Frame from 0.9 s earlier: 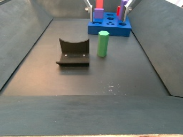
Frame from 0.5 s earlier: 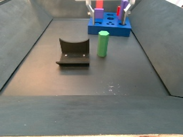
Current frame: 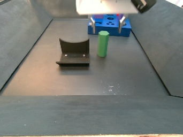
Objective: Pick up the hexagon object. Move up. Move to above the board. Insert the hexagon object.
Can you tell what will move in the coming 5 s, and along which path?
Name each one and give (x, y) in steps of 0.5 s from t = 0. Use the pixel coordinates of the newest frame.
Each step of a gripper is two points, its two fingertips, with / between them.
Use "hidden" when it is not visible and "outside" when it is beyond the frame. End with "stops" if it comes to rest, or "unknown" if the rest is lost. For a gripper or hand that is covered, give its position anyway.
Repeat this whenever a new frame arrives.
green hexagonal peg: (103, 44) (103, 44) (105, 44) (105, 44) (104, 41) (104, 36) (106, 26) (110, 12) (113, 2) hidden hidden
gripper: (96, 34)/(117, 34) (97, 38)/(117, 40) (98, 38)/(116, 43) (102, 39)/(110, 41) (101, 38)/(109, 40) (100, 32)/(109, 34) (103, 22)/(112, 24) (107, 5)/(117, 6) outside outside outside

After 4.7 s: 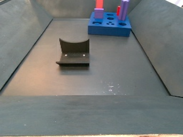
green hexagonal peg: hidden hidden hidden hidden (116, 1) (117, 5) (120, 10) (125, 14) (125, 14) (124, 14) (124, 17)
gripper: outside outside outside outside outside (112, 1)/(120, 1) (117, 8)/(124, 8) (122, 9)/(129, 9) (122, 10)/(129, 10) (121, 10)/(128, 10) (121, 13)/(128, 13)

